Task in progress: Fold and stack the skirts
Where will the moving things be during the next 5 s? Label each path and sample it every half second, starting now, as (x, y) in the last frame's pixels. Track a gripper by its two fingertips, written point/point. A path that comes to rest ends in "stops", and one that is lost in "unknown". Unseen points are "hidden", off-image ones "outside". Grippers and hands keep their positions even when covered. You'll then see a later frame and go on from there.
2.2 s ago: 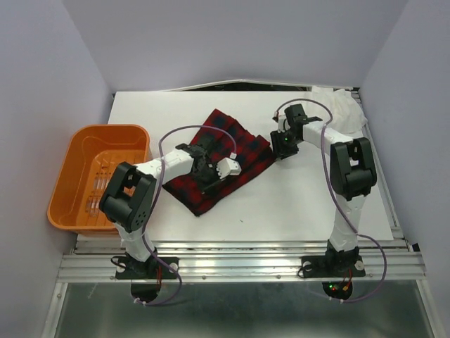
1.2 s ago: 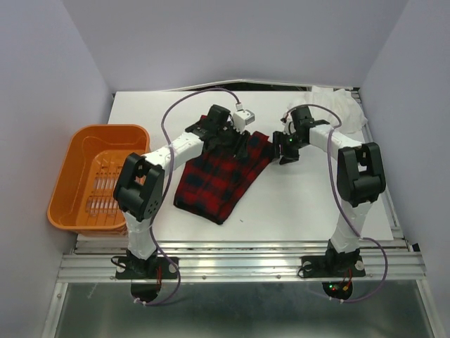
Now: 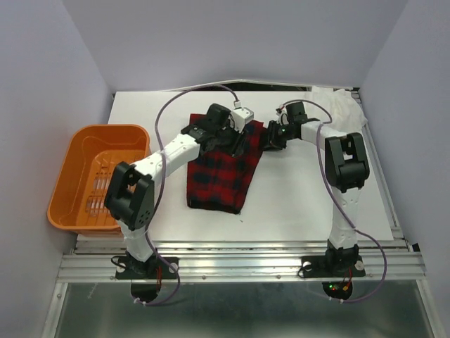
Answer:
red plaid skirt: (224, 160) (225, 160) (225, 160) (225, 160) (226, 160) (227, 159) (229, 157) (239, 147) (242, 149) (245, 156) (246, 158)
robot's left gripper: (236, 147)/(243, 153) (224, 173)/(237, 181) (229, 183)/(241, 190) (236, 188)/(237, 189) (240, 189)/(240, 189) (244, 192)/(244, 192) (247, 192)/(248, 192) (248, 190)/(250, 192) (242, 190)/(242, 190) (250, 181)/(250, 181) (253, 191)/(253, 191)
robot's right gripper: (260, 148)/(264, 149) (258, 174)/(268, 180) (246, 182)/(252, 186) (247, 187)/(248, 187) (244, 188)/(244, 188) (244, 188)/(244, 188) (255, 184)/(255, 184) (265, 136)/(265, 136) (271, 167)/(271, 167) (263, 186)/(263, 186) (260, 187)/(260, 187)

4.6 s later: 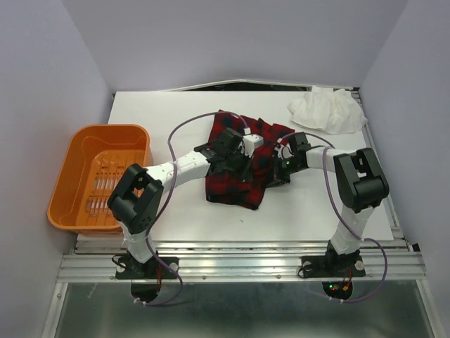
robot's left gripper: (252, 180)/(252, 180) (252, 192)/(252, 192) (252, 192)/(252, 192) (252, 192)/(252, 192) (252, 192)/(252, 192) (253, 192)/(253, 192) (253, 192)/(253, 192) (249, 192)/(250, 192) (255, 192)/(255, 192) (258, 190)/(258, 190) (259, 197)/(259, 197)
robot's right gripper: (262, 187)/(262, 187) (260, 187)/(260, 188) (271, 171)/(284, 176) (268, 157)/(283, 165) (279, 159)/(279, 159) (278, 124)/(278, 124) (283, 134)/(285, 134) (275, 134)/(291, 142) (269, 177)/(277, 185) (262, 184)/(264, 185) (261, 186)/(261, 187)

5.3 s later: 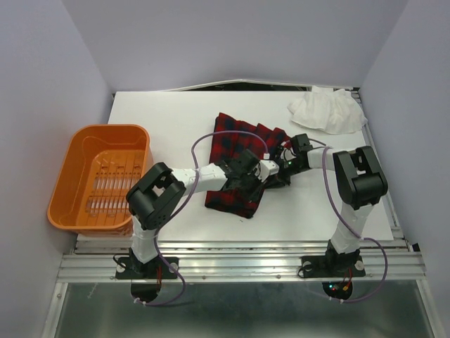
robot's left gripper: (257, 200)/(257, 200) (259, 201)/(259, 201) (259, 201)/(259, 201) (259, 201)/(259, 201) (259, 201)/(259, 201) (261, 199)/(261, 199) (262, 198)/(262, 198) (262, 198)/(262, 198) (250, 194)/(254, 201) (213, 177)/(222, 187) (215, 175)/(225, 185)
robot's right gripper: (260, 186)/(262, 187) (285, 159)/(293, 163) (276, 138)/(287, 146) (274, 136)/(284, 146) (275, 140)/(280, 146) (280, 130)/(280, 130) (285, 131)/(302, 135) (263, 120)/(276, 125) (251, 157)/(262, 162) (251, 157)/(262, 161) (248, 146)/(261, 147)

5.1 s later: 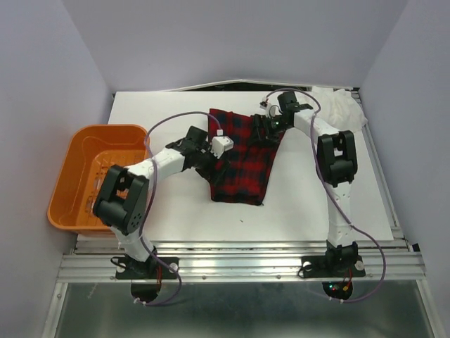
red plaid skirt: (243, 155) (243, 154) (241, 155) (240, 155) (241, 161) (244, 170) (249, 181) (249, 185) (244, 192) (242, 195) (241, 194)
robot's left gripper: (210, 169)/(223, 182) (193, 149)/(204, 170) (203, 188)/(201, 208) (227, 180)/(225, 198) (234, 189)/(234, 190) (235, 206)/(235, 206) (235, 217)/(235, 217) (245, 203)/(245, 203) (242, 190)/(242, 190) (239, 183)/(239, 183) (237, 182)/(237, 182)
robot's right gripper: (248, 145)/(261, 146) (241, 142)/(254, 141) (242, 165)/(252, 165) (242, 165)/(252, 166) (242, 165)/(251, 166) (237, 130)/(251, 126) (248, 138)/(256, 135) (239, 158)/(242, 156) (231, 175)/(234, 173) (228, 180)/(231, 179) (227, 185)/(228, 184)

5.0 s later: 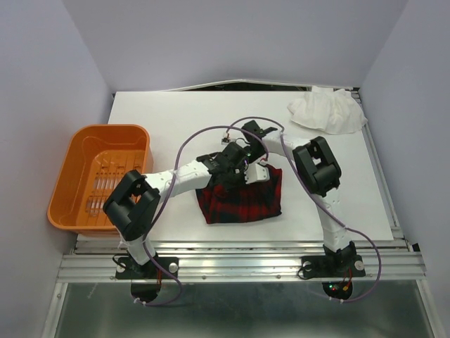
red plaid skirt: (240, 194) (239, 193) (239, 191) (240, 191) (240, 190) (236, 188) (230, 182) (223, 173) stops
robot's left gripper: (237, 182)/(237, 182) (234, 182)/(234, 182) (234, 181)/(234, 182) (235, 178)/(236, 182) (233, 171)/(235, 181) (228, 173)/(230, 178) (217, 165)/(222, 169) (193, 116)/(202, 122) (211, 155)/(216, 157) (211, 150)/(217, 151) (206, 131)/(217, 138)
robot's right gripper: (227, 185)/(228, 184) (225, 185)/(226, 184) (222, 167)/(230, 164) (236, 139)/(249, 138) (275, 124)/(287, 124) (253, 175)/(257, 173) (252, 175)/(252, 175) (251, 170)/(251, 170) (252, 169)/(252, 169) (257, 166)/(257, 166) (255, 156)/(269, 158)

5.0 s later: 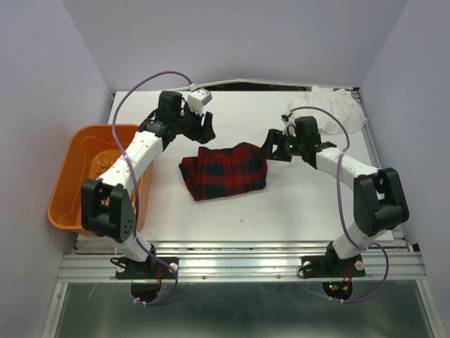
red plaid skirt: (224, 172) (224, 172) (224, 172) (223, 170) (222, 169) (222, 167) (222, 165) (222, 166) (227, 164) (238, 159) (245, 156)
robot's left gripper: (204, 130)/(216, 137) (232, 180)/(235, 196) (238, 185)/(239, 201) (239, 186)/(239, 190) (237, 187)/(237, 190) (237, 175)/(237, 178) (238, 175)/(238, 177) (237, 178)/(237, 181) (236, 177)/(236, 185) (216, 145)/(232, 157) (201, 175)/(219, 171)
robot's right gripper: (255, 156)/(268, 157) (262, 169)/(276, 175) (260, 174)/(272, 182) (258, 177)/(269, 184) (252, 176)/(260, 185) (249, 177)/(257, 182) (247, 172)/(255, 178) (242, 167)/(249, 174) (244, 168)/(247, 169) (263, 161)/(265, 161) (270, 159)/(272, 160)

